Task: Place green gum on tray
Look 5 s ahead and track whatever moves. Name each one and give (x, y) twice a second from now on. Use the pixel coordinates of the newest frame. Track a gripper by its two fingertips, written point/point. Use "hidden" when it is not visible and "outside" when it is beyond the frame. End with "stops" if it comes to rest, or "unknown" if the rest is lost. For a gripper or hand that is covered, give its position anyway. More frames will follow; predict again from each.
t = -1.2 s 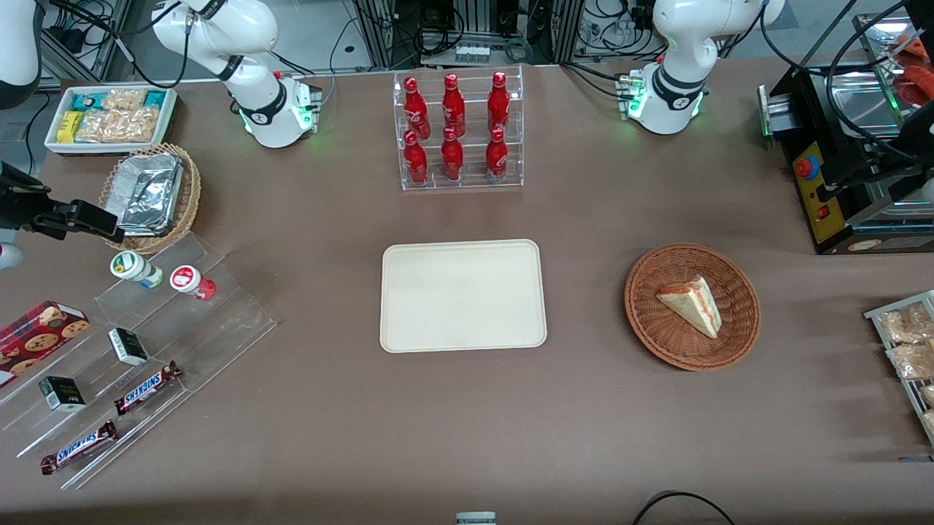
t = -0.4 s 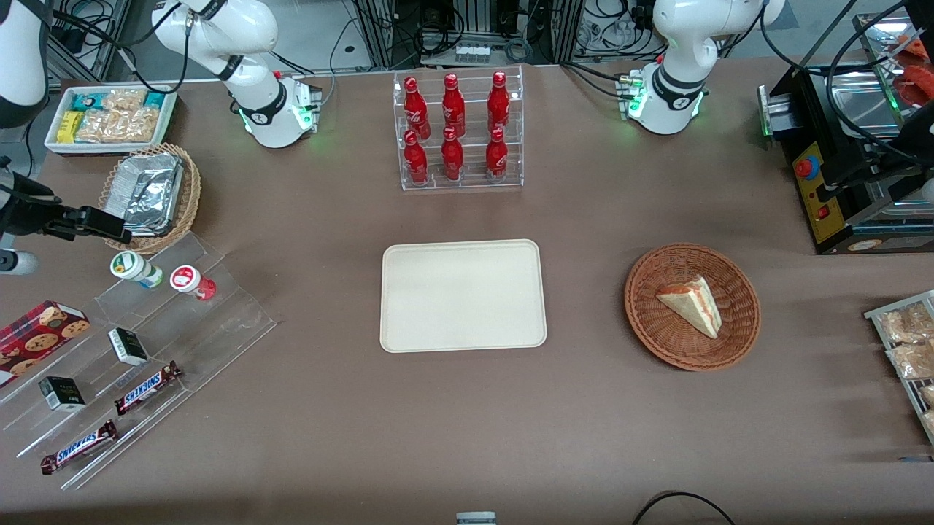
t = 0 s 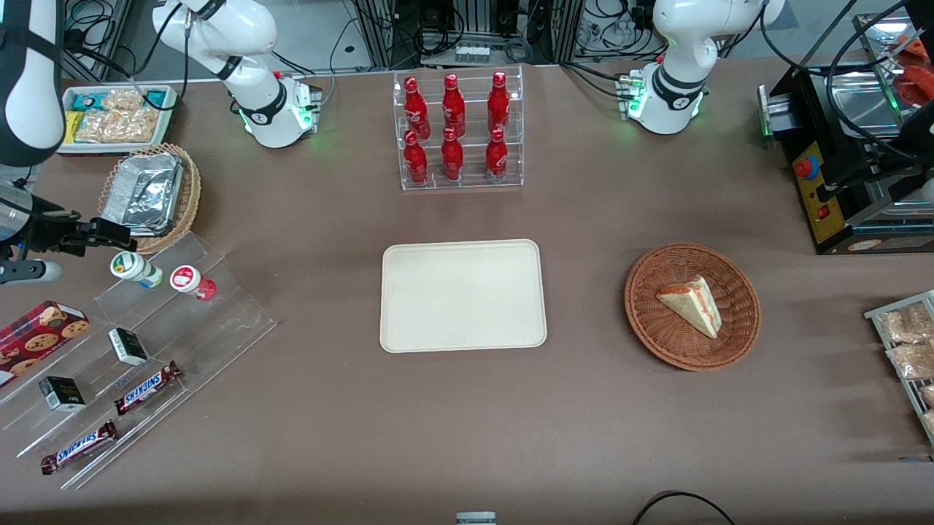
green and white gum bottle: (136, 270) (136, 270) (136, 270) (136, 270) (136, 270) (128, 267) (127, 257) (198, 250) hidden hidden hidden
gripper: (87, 251)/(135, 247) (88, 266)/(133, 249) (103, 276)/(146, 257) (103, 277)/(145, 257) (112, 279)/(146, 262) (114, 279)/(140, 266) (96, 262)/(124, 247) (171, 255)/(200, 242) (301, 241)/(330, 233) (392, 253)/(418, 248) (436, 263)/(461, 259)

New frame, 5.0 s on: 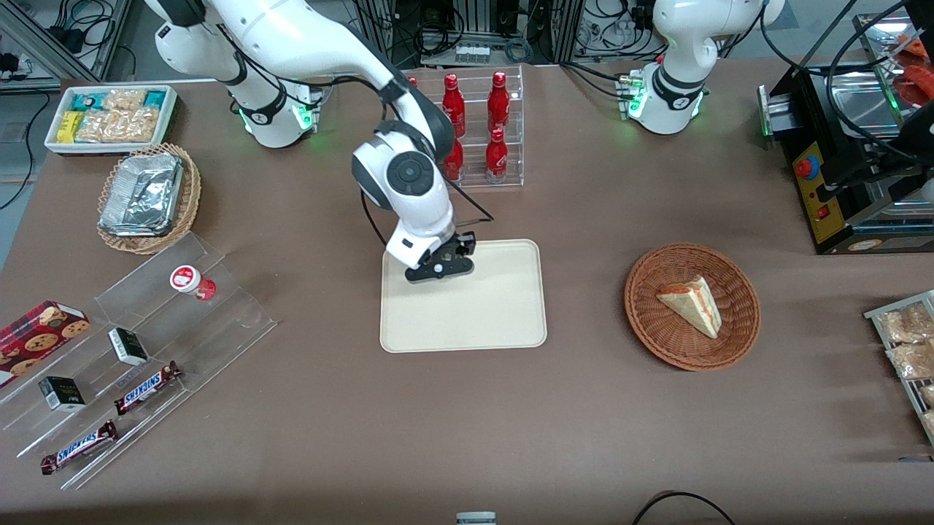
gripper: (435, 263)/(459, 258) (444, 273)/(467, 270) (446, 272)/(469, 270) (445, 273)/(470, 271) (438, 275)/(476, 273) (376, 253)/(421, 256) (298, 216)/(346, 220) (199, 197)/(249, 197) (125, 210)/(175, 208) (93, 226)/(147, 224) (68, 233)/(120, 233)

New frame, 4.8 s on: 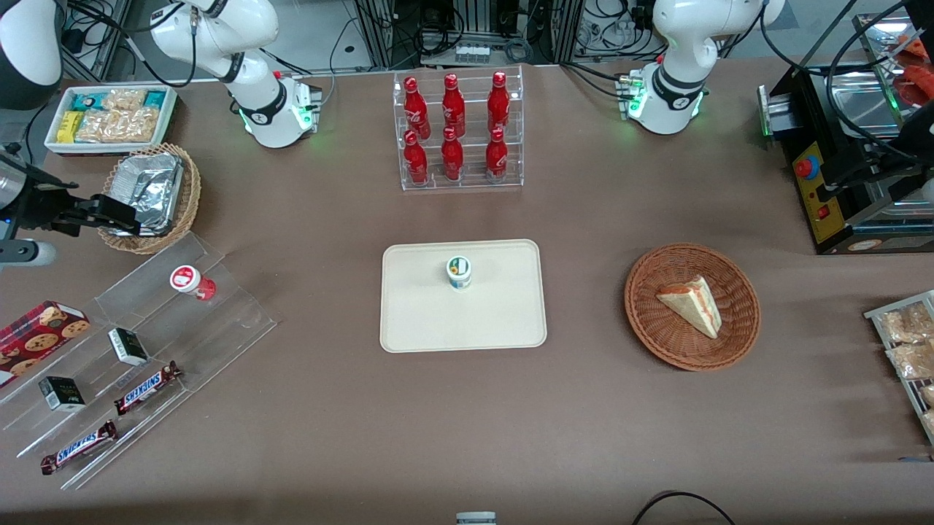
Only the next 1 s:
gripper: (83, 231)/(138, 230) (65, 232)/(117, 231) (71, 220)/(124, 219)

